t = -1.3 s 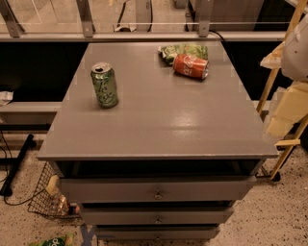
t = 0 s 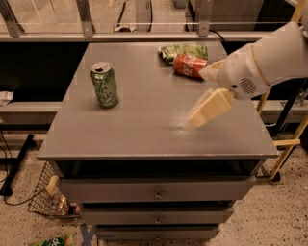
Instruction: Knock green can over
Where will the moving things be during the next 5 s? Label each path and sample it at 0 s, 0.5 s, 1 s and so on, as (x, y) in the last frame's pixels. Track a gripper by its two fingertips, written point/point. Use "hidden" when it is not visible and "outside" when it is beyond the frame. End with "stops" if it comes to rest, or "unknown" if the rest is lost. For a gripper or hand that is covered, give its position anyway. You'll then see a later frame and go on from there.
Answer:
green can: (104, 85) (104, 85) (104, 85) (104, 85) (104, 85) (104, 85) (104, 85) (103, 86) (105, 85) (122, 74) (131, 64)
robot gripper: (188, 125)/(200, 73) (165, 113)/(183, 62) (149, 108)/(168, 61) (134, 104)/(158, 63) (118, 103)/(144, 65) (103, 104)/(128, 67) (91, 104)/(115, 69) (88, 97)/(105, 74) (91, 93)/(103, 77) (110, 84)/(119, 65) (124, 77)/(127, 58)

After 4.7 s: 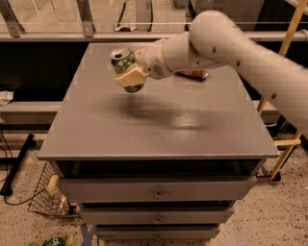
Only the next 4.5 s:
green can: (128, 70) (133, 60) (131, 68) (127, 81) (126, 84) (124, 87) (122, 91) (118, 97) (117, 101) (116, 98)
robot gripper: (117, 81)/(124, 61) (128, 75)/(128, 56) (133, 84)/(127, 65) (133, 95)/(123, 76) (133, 99)/(121, 79) (132, 102)/(119, 82) (133, 105)/(115, 81) (139, 107)/(107, 72) (142, 108)/(105, 68) (147, 98)/(109, 60)

